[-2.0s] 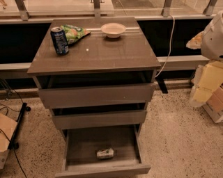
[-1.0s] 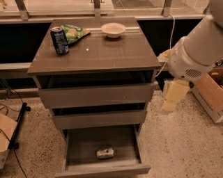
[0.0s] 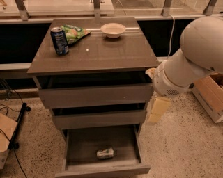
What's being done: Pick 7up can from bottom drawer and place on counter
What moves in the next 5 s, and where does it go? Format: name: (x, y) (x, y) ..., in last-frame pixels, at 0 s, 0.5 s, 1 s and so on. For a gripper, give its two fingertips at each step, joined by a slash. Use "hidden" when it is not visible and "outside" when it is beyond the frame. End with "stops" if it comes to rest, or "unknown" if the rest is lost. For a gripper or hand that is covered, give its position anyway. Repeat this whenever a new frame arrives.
robot gripper: (146, 72)/(150, 123) (138, 89)/(145, 138) (129, 107)/(136, 154) (124, 122)/(129, 163) (120, 125)/(124, 165) (114, 127)/(118, 164) (110, 132)/(114, 165) (108, 135)/(111, 167) (107, 136)/(109, 167) (106, 136)/(107, 166) (107, 136)/(105, 164)

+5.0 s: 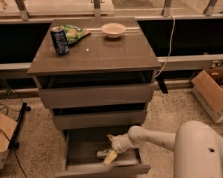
silver 7up can: (105, 154) (105, 154) (105, 154) (105, 154) (105, 154) (105, 154) (105, 154) (105, 154) (107, 150) (110, 147) (112, 146)
robot gripper: (107, 136)/(105, 164) (108, 135)/(104, 161) (108, 135)/(103, 160) (107, 136)/(101, 160) (105, 138)/(98, 161) (104, 142)/(98, 159) (101, 146)/(98, 158) (101, 147)/(98, 158) (103, 144)/(100, 155) (105, 140)/(104, 153) (107, 138)/(107, 154)

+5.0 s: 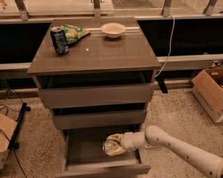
silver 7up can: (112, 146) (122, 140) (135, 123) (147, 104) (153, 86) (153, 82) (149, 72) (141, 65) (133, 58) (129, 53) (125, 48)
robot gripper: (107, 138)/(107, 154) (116, 132)/(117, 149) (128, 115)/(129, 133) (139, 94)/(140, 114) (145, 76)/(146, 96) (145, 72)/(145, 93) (141, 61)/(140, 84) (134, 55)/(132, 77) (126, 48)/(124, 69) (123, 44)/(121, 64) (120, 39)/(118, 58)

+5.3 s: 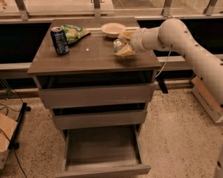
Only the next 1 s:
silver 7up can: (123, 45) (120, 44) (118, 44)
robot gripper: (118, 37)/(116, 54) (118, 29)/(114, 55) (118, 22)/(113, 56)

